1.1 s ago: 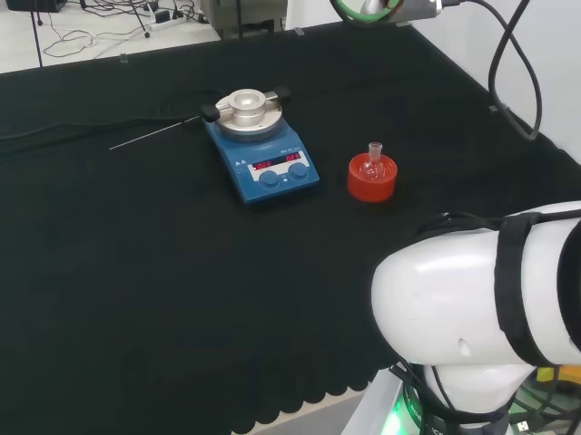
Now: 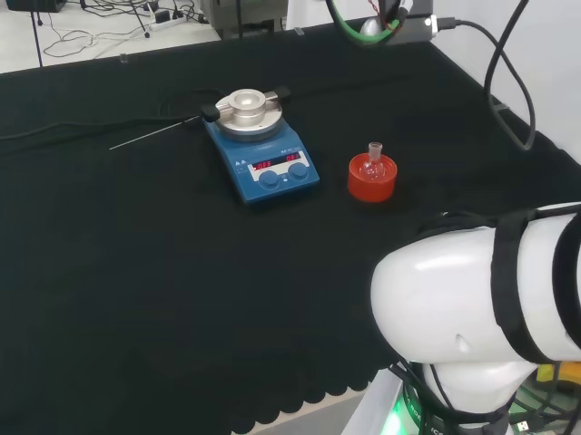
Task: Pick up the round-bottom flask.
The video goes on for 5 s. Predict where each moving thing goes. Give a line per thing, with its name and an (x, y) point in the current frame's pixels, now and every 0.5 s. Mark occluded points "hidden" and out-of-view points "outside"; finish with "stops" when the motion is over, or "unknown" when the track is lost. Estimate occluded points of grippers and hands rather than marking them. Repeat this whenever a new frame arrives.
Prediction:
robot's hand: outside outside (336, 23) (345, 37) (355, 73) (375, 93) (369, 132) (375, 140) (372, 150) stops

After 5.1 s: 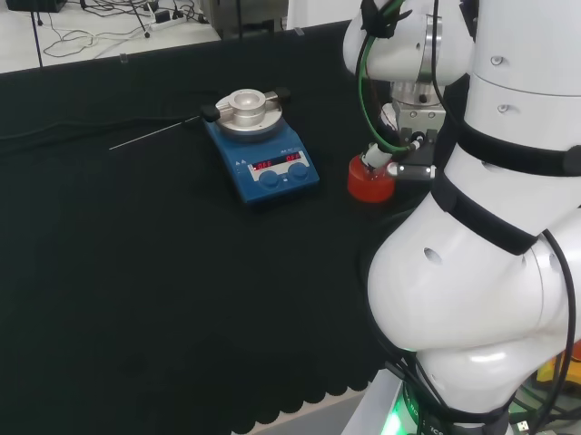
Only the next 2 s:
glass round-bottom flask: (373, 164) (373, 164) (373, 164) (373, 163) (374, 143)

